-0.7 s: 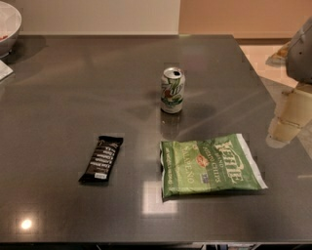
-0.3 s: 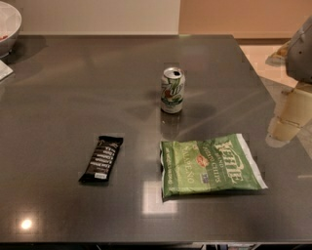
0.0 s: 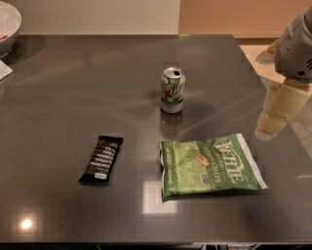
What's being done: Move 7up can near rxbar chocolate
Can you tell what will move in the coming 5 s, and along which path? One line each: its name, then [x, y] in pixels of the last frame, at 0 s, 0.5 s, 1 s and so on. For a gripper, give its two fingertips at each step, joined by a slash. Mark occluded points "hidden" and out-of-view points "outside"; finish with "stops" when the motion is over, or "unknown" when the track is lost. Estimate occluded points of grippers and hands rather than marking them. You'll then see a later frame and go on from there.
7up can: [173, 91] [173, 91] [173, 91] [173, 91] [172, 90] [171, 90] [170, 89] [157, 96] [145, 102] [139, 111] [138, 115]
robot gripper: [262, 136]/[259, 59] [235, 122]/[237, 55] [210, 111]/[216, 52] [194, 105]/[201, 52] [183, 100]/[191, 58] [175, 96]/[182, 66] [167, 93]/[174, 74] [156, 100]/[161, 79] [146, 107]/[149, 83] [140, 117]/[142, 91] [139, 123]/[139, 92]

